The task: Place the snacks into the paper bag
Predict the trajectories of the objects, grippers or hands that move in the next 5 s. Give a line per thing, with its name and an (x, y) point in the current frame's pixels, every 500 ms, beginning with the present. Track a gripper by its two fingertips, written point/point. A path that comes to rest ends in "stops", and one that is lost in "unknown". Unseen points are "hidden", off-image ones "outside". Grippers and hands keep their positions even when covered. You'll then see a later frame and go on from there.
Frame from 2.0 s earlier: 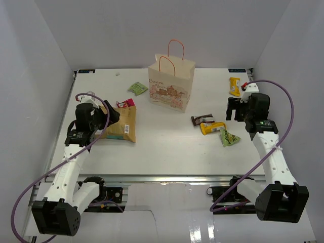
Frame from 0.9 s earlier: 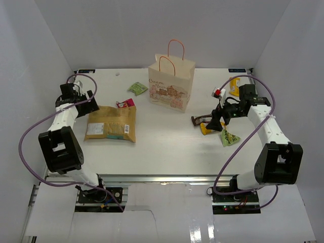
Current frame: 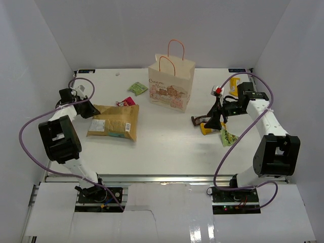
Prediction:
large brown snack pouch: (114, 122) (122, 111) (143, 116) (147, 123) (147, 121) (147, 117) (153, 54) (159, 27) (174, 28) (173, 25) (177, 24)
robot's left gripper: (99, 112)/(99, 112) (112, 95)/(112, 95) (132, 102)/(132, 102) (136, 110)/(136, 110) (137, 111)/(137, 111) (127, 97)/(136, 102) (104, 91)/(120, 95) (107, 97)/(122, 100) (108, 99)/(123, 102) (110, 101)/(124, 104) (110, 101)/(125, 104)
robot's right gripper: (204, 126)/(207, 115) (187, 129)/(188, 112) (151, 109)/(160, 97) (142, 113)/(146, 103) (140, 112)/(141, 107) (141, 107)/(141, 107) (154, 46)/(154, 45) (168, 8)/(168, 7) (179, 15)/(179, 15) (181, 9)/(181, 9) (186, 5)/(187, 5)

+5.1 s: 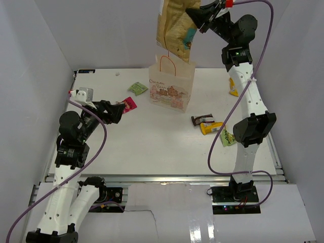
large brown snack pouch: (178, 24) (179, 39) (171, 46) (169, 54) (172, 80) stops
red snack packet: (127, 105) (127, 105) (127, 105) (127, 105) (127, 105) (127, 105) (127, 106) (127, 103) (127, 74) (149, 42) (182, 51)
robot's left gripper: (110, 101)/(124, 104) (111, 102)/(125, 105) (113, 103)/(126, 105) (112, 103)/(126, 106) (115, 105)/(128, 105) (114, 111)/(125, 103) (116, 105)/(125, 100) (120, 107)/(123, 106) (116, 65)/(119, 65) (146, 32)/(149, 33) (179, 43)/(181, 44)
robot's right gripper: (187, 8)/(187, 8) (184, 24)/(184, 24) (175, 31)/(175, 31) (172, 41)/(172, 40) (179, 50)/(186, 37) (202, 100)/(211, 90) (204, 118)/(213, 109) stops

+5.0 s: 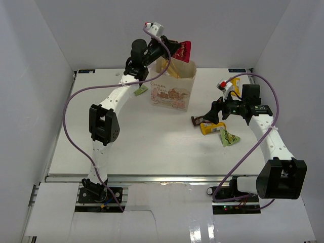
red snack packet: (181, 51) (186, 53) (185, 65) (186, 70) (185, 70) (184, 70) (179, 74) (181, 76) (183, 77) stops
robot's left gripper: (177, 42)/(180, 44) (183, 44)/(185, 46) (181, 43)/(186, 46) (172, 44)/(180, 49) (130, 83)/(142, 87) (111, 111)/(123, 111) (114, 113)/(126, 114) (115, 113)/(127, 114) (116, 113)/(131, 114) (121, 117)/(135, 115) (123, 120)/(137, 118)
robot's right gripper: (203, 117)/(212, 108) (203, 117)/(212, 108) (203, 117)/(211, 108) (202, 99)/(209, 93) (177, 61)/(179, 59) (184, 67)/(185, 66) (182, 71)/(183, 70) (179, 73)/(180, 71) (209, 68)/(217, 63) (209, 135)/(213, 123) (210, 131)/(210, 122)

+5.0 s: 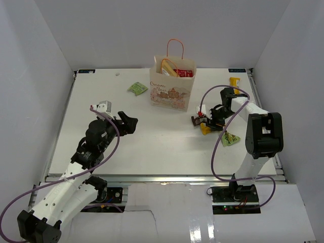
yellow snack bar: (213, 128) (213, 127) (208, 95) (185, 49) (182, 65) (180, 70) stops
green snack packet: (138, 89) (138, 89) (138, 89) (138, 89) (138, 89) (138, 89) (138, 89) (139, 89) (141, 79) (145, 40) (166, 53)
robot's left gripper: (122, 120)/(137, 119) (122, 121)/(136, 119) (122, 120)/(136, 119) (123, 119)/(137, 118) (121, 120)/(134, 117) (122, 102)/(132, 94) (128, 91)/(136, 82) (133, 92)/(135, 89) (133, 87)/(134, 87) (138, 35)/(138, 35) (170, 51)/(171, 51)
robot's right gripper: (211, 131)/(210, 122) (211, 128)/(211, 127) (205, 102)/(205, 102) (183, 46)/(184, 46) (179, 56)/(181, 55) (194, 60)/(203, 54) (215, 104)/(223, 99) (216, 105)/(224, 101) (216, 105)/(224, 101) (216, 106)/(225, 101) (216, 110)/(225, 104)

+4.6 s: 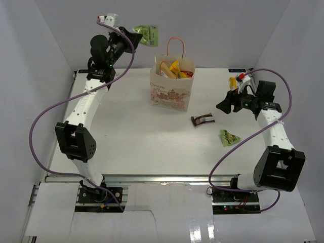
green snack packet: (146, 35) (169, 55) (184, 69) (184, 72) stops
dark brown snack bar: (203, 119) (203, 119) (203, 119) (203, 119) (203, 119) (203, 120) (202, 106) (194, 75) (176, 61) (169, 76) (170, 76)
robot's left gripper: (141, 34)/(141, 34) (171, 52)/(171, 52) (177, 53)/(185, 57) (159, 48)/(174, 53) (124, 111)/(140, 112) (120, 127)/(133, 124) (124, 127)/(137, 123) (127, 126)/(140, 123) stops
robot's right gripper: (216, 106)/(224, 101) (216, 110)/(225, 105) (216, 111)/(224, 106) (212, 117)/(219, 109) (201, 117)/(200, 107) (201, 121)/(200, 115) (203, 122)/(203, 121) (193, 64)/(193, 64) (177, 59)/(177, 59) (175, 70)/(183, 61) (209, 103)/(217, 98)

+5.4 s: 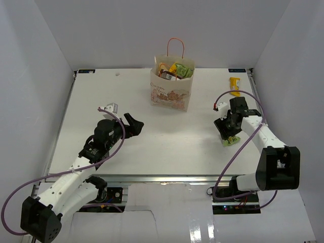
green snack packet with black lettering: (229, 138) (230, 139) (232, 138) (234, 136) (224, 113) (192, 58) (169, 55) (164, 70) (163, 72) (161, 75) (169, 72)
robot's right gripper: (223, 138)/(231, 133) (227, 139)/(232, 135) (229, 137)/(235, 131) (234, 135)/(235, 134) (225, 121)/(225, 121) (199, 50)/(199, 50) (167, 54)/(168, 54) (166, 69)/(166, 69) (165, 69)/(165, 69) (163, 74)/(164, 74) (169, 70)/(175, 66)

